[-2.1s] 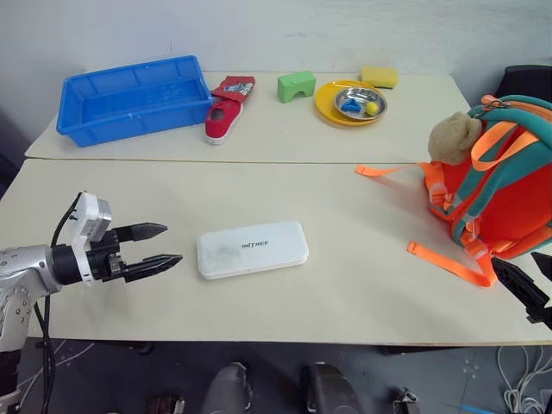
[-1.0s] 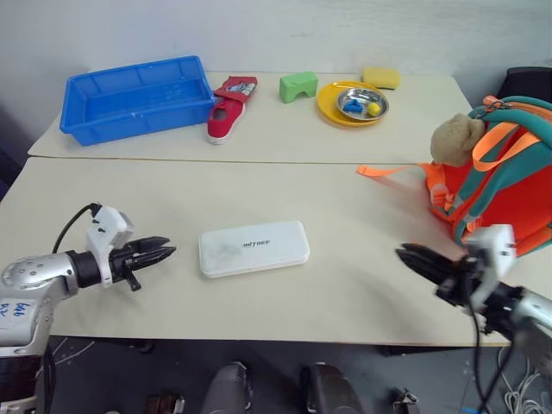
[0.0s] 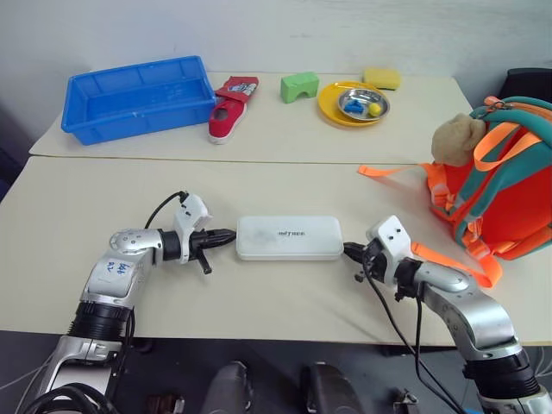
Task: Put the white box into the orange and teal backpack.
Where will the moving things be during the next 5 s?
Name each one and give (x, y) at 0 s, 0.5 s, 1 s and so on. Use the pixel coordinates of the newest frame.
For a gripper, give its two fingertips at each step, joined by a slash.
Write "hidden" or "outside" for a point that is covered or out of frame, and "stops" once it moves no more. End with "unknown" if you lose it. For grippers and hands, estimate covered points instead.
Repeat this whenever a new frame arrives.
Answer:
white rectangular box: (290, 238) (290, 238) (290, 235) (290, 232) (305, 220) (282, 191) (252, 161) (261, 121) (265, 97) (277, 118) (292, 141)
orange and teal backpack: (505, 177) (505, 177) (505, 177) (505, 177) (505, 177) (505, 177) (499, 174) (471, 178) (419, 200) (421, 201) (426, 199)
beige plush keychain: (455, 139) (455, 139) (455, 139) (455, 139) (455, 139) (455, 139) (448, 134) (408, 155) (346, 195) (373, 200) (381, 198)
left gripper: (235, 232)/(237, 235) (224, 241)/(228, 238) (245, 239)/(251, 235) (266, 243)/(273, 240) (275, 238)/(282, 234) (254, 217)/(258, 212) (235, 191)/(239, 185) (245, 159)/(249, 152) (241, 141)/(246, 134) (244, 155)/(250, 154) (251, 162)/(258, 168)
right gripper: (341, 247)/(343, 243) (343, 246)/(346, 243) (346, 246)/(349, 243) (350, 248)/(353, 246) (393, 249)/(408, 243) (473, 198)/(517, 201) (419, 170)/(435, 170) (393, 185)/(408, 184) (382, 238)/(397, 232) (413, 239)/(426, 234) (410, 234)/(424, 229)

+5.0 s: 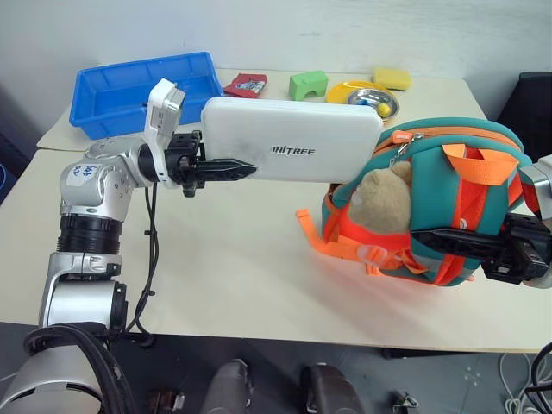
white rectangular box: (292, 141) (331, 147) (330, 146) (329, 154) (343, 171) (416, 205) hidden hidden hidden hidden hidden
orange and teal backpack: (426, 199) (443, 204) (447, 209) (449, 214) (452, 217) (448, 219) stops
beige plush keychain: (381, 198) (393, 202) (391, 203) (392, 204) (403, 215) (390, 219) (386, 216) (386, 210) (372, 201) (319, 182) (319, 209)
left gripper: (251, 162)/(258, 168) (288, 161)/(294, 173) (288, 158)/(293, 170) (290, 160)/(292, 175) (309, 172)/(309, 187) (401, 198)/(397, 216) (390, 181)/(383, 224) (378, 181)/(373, 226) (367, 179)/(376, 209) (311, 166)/(311, 184) (275, 188)/(275, 213)
right gripper: (410, 234)/(424, 229) (411, 235)/(425, 230) (420, 239)/(434, 235) (429, 239)/(443, 235) (427, 244)/(442, 240) (408, 247)/(423, 243) (405, 251)/(420, 248) (404, 254)/(419, 251) (405, 256)/(419, 253) (421, 258)/(436, 252) (481, 274)/(498, 254)

